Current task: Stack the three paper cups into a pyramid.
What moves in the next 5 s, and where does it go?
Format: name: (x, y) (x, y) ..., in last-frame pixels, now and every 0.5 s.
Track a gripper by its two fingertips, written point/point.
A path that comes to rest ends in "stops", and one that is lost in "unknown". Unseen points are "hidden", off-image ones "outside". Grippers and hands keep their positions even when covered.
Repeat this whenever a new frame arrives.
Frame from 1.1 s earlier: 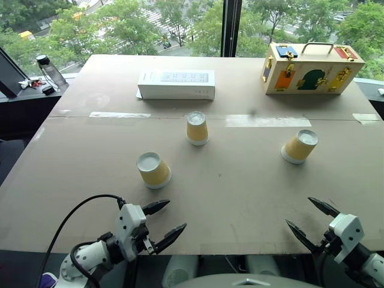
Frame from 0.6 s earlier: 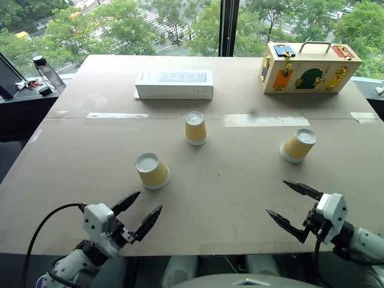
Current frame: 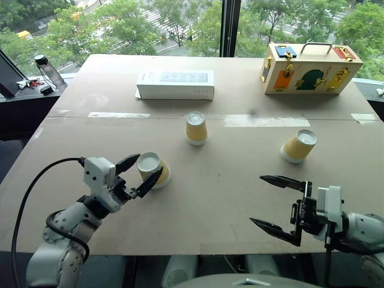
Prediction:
yellow paper cup: (154, 171) (158, 169) (184, 163) (204, 160) (208, 156) (208, 156) (206, 157) stops
yellow paper cup: (299, 147) (299, 147) (299, 147) (299, 147) (300, 147) (301, 147) (303, 145) (300, 144) (279, 147) (241, 158) (231, 160)
left gripper: (141, 154)/(164, 166) (152, 151)/(168, 162) (179, 145)/(193, 159) (200, 142)/(213, 158) (203, 140)/(215, 157) (188, 148)/(199, 170) (192, 157)/(199, 187) (191, 158)/(199, 187) (176, 157)/(189, 182) (158, 164)/(171, 188) (157, 162)/(172, 183)
right gripper: (259, 177)/(249, 218) (260, 178)/(248, 217) (275, 181)/(257, 215) (290, 184)/(268, 213) (301, 177)/(277, 202) (321, 147)/(292, 161) (325, 136)/(297, 142) (312, 128)/(290, 134) (290, 131)/(271, 141) (246, 140)/(231, 157) (236, 142)/(221, 161)

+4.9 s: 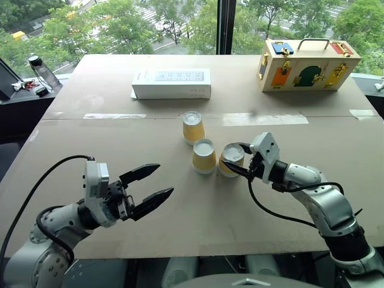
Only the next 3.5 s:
yellow paper cup: (193, 128) (193, 128) (196, 128) (196, 128) (194, 124) (218, 109) (221, 122) (223, 135)
left gripper: (160, 165)/(174, 188) (145, 149)/(162, 165) (160, 128)/(176, 139) (187, 113)/(200, 127) (190, 111)/(202, 121) (210, 91)/(222, 105) (214, 102)/(226, 120) (219, 114)/(229, 134)
right gripper: (236, 143)/(221, 160) (235, 139)/(218, 162) (270, 137)/(253, 170) (290, 148)/(268, 183) (292, 144)/(268, 179) (289, 140)/(266, 173) (295, 140)/(276, 173) (302, 140)/(285, 173)

